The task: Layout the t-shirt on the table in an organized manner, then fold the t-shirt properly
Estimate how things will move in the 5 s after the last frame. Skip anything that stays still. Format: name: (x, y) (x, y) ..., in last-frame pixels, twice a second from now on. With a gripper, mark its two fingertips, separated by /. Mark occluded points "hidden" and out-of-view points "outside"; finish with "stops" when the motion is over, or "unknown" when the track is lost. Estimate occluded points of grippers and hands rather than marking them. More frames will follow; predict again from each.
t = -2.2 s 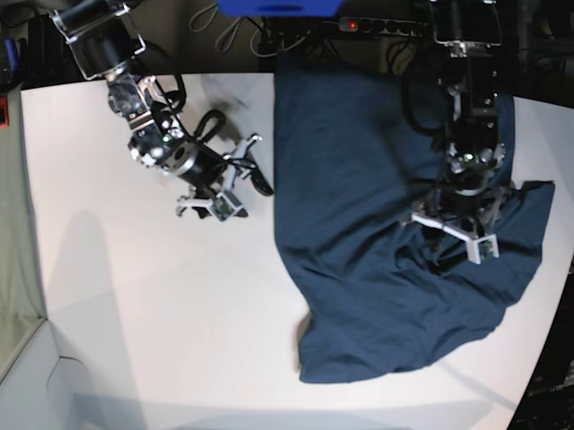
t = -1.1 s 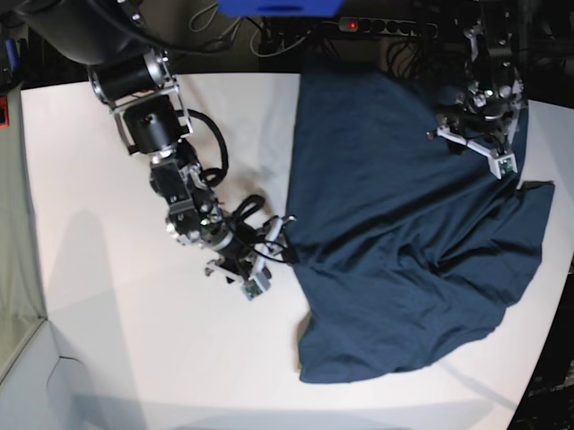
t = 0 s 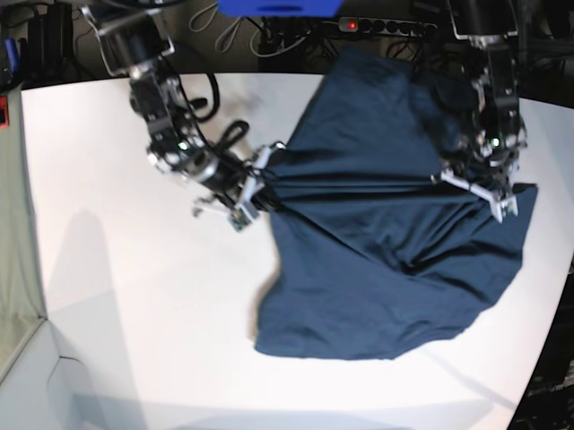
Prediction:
dark blue t-shirt: (392, 224) (334, 213) (321, 199) (321, 202) (326, 204) (334, 204) (334, 204) (334, 204) (345, 211) (364, 223) (369, 227)
robot's left gripper: (482, 177)/(457, 186) (443, 279)/(416, 285) (460, 291)/(431, 294) (474, 199)/(440, 206) (496, 230)/(462, 239) (517, 281)/(480, 291) (477, 211)/(440, 219) (476, 200)/(440, 207) (476, 198)/(440, 206) (483, 197)/(447, 204) (483, 192)/(447, 199)
robot's right gripper: (274, 213)/(272, 215) (297, 113)/(294, 115) (312, 84)/(297, 100) (257, 135)/(225, 159) (197, 139)/(163, 156) (184, 129)/(151, 144) (167, 114)/(134, 126) (181, 135)/(149, 148) (189, 173)/(187, 174) (236, 259)/(234, 262) (296, 226)/(280, 257)

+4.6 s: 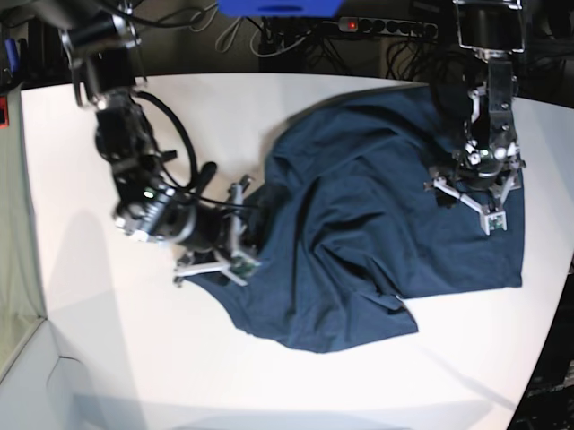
dark blue t-shirt: (368, 226) (369, 227) (370, 228) (370, 228) (367, 227) (354, 224) (342, 220) (338, 217) (336, 215) (348, 223) (359, 232)
robot's left gripper: (483, 195)/(447, 202) (483, 192)/(447, 199) (486, 191)/(450, 198) (486, 191)/(450, 198) (486, 191)/(450, 198) (485, 192)/(449, 199) (485, 199)/(449, 206) (488, 202)/(452, 209) (488, 214)/(447, 218) (482, 175)/(445, 180) (504, 220)/(469, 229)
robot's right gripper: (255, 250)/(254, 252) (298, 242)/(277, 277) (279, 223)/(255, 251) (280, 231)/(257, 258) (288, 246)/(286, 249) (208, 239)/(207, 240) (215, 122)/(213, 123) (245, 100)/(242, 103) (193, 101)/(164, 124) (197, 172)/(166, 193) (227, 160)/(200, 178)

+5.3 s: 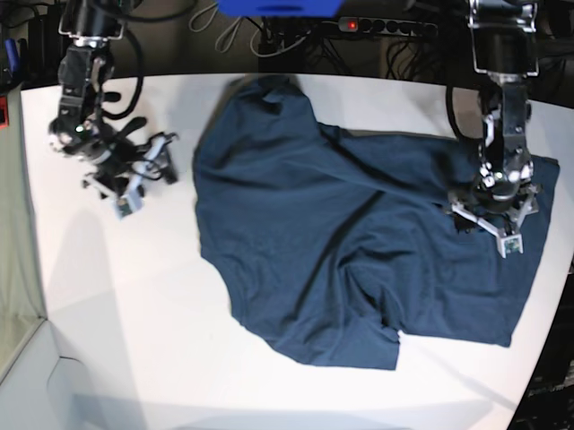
dark blue t-shirt: (359, 233) (359, 233) (359, 233) (359, 233) (358, 231) (355, 231) (352, 231) stops
robot's left gripper: (503, 223)/(466, 230) (557, 187)/(521, 203) (566, 144)/(536, 161) (565, 168)/(538, 187) (551, 174)/(530, 188) (524, 186)/(523, 187) (532, 234)/(531, 235) (470, 270)/(469, 270) (470, 280)/(437, 282) (504, 266)/(472, 273) (498, 261)/(467, 269)
robot's right gripper: (173, 183)/(145, 195) (149, 211)/(116, 216) (193, 188)/(161, 197) (193, 176)/(161, 186) stops

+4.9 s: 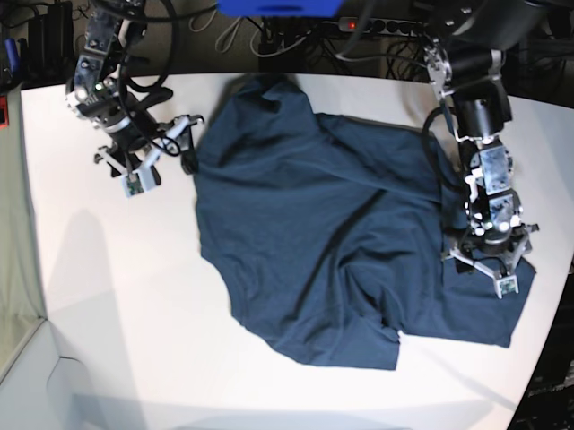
dark blue t-shirt: (347, 231) (347, 231) (347, 231) (348, 230) (362, 213) (371, 209) (372, 208) (372, 208) (372, 208) (373, 210) (368, 217)
robot's left gripper: (500, 262)/(469, 270) (490, 252)/(465, 258) (477, 256)/(477, 256) (498, 263)/(497, 264) outside/(572, 191) (538, 125)/(537, 126) (537, 125)/(536, 125) (549, 137)/(538, 144) (554, 180)/(543, 190) (537, 193)/(527, 201) (481, 277)/(469, 281)
robot's right gripper: (194, 174)/(163, 184) (194, 174)/(162, 184) (194, 174)/(162, 183) (194, 174)/(163, 184) (195, 173)/(163, 183) (215, 160)/(184, 173) (235, 123)/(204, 141) (236, 112)/(205, 130) (250, 113)/(220, 132) (248, 129)/(218, 149) (233, 133)/(204, 153)

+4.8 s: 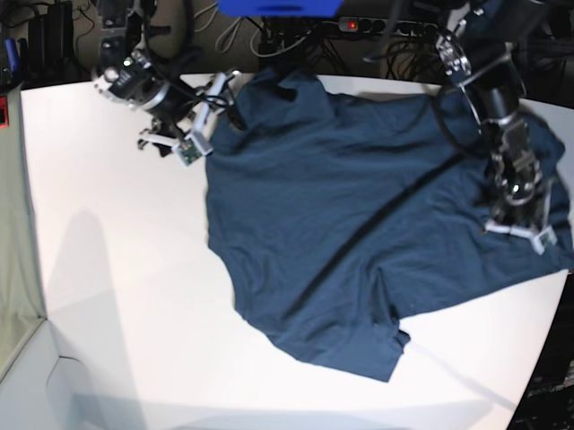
dark blue t-shirt: (373, 215) (361, 219) (361, 220) (346, 234) (335, 242) (329, 244) (323, 245) stops
robot's left gripper: (518, 239)/(507, 245) (496, 320)/(482, 325) (500, 250)/(486, 253) (557, 218)/(544, 225) outside/(567, 189) (567, 146)/(548, 166) (531, 179)/(508, 195) (505, 189)/(489, 196) (505, 198)/(503, 198) (537, 221)/(536, 222) (537, 192)/(535, 193)
robot's right gripper: (240, 132)/(211, 152) (228, 151)/(198, 171) (257, 207)/(232, 222) (239, 226)/(237, 226) (147, 268)/(145, 268) (133, 263)/(130, 263) (143, 220)/(132, 220) (139, 207)/(128, 207) (171, 183)/(160, 184) (201, 133)/(163, 144) (206, 117)/(170, 132)

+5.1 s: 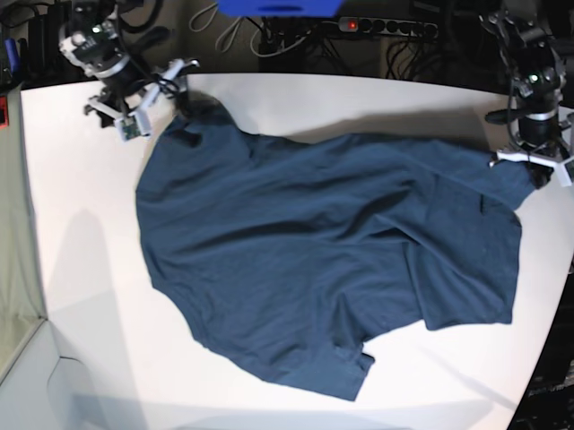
dark blue t-shirt: (323, 245) (324, 245) (324, 254) (324, 262) (326, 279) (317, 343) (253, 393) (230, 376) (255, 328) (281, 279) (291, 260)
robot's left gripper: (539, 187)/(537, 188) (553, 177)/(551, 178) (548, 172)/(546, 173) (562, 227)/(560, 228) (570, 300)/(569, 301) outside outside outside (504, 268)/(503, 269) (495, 198)/(494, 198) (500, 190)/(487, 194)
robot's right gripper: (191, 119)/(155, 133) (179, 163)/(144, 173) (177, 151)/(159, 155) (154, 194)/(152, 194) (135, 262)/(133, 262) (73, 399)/(71, 399) outside (25, 423)/(23, 423) (110, 259)/(108, 259) (125, 212)/(123, 213) (110, 217)/(77, 224)

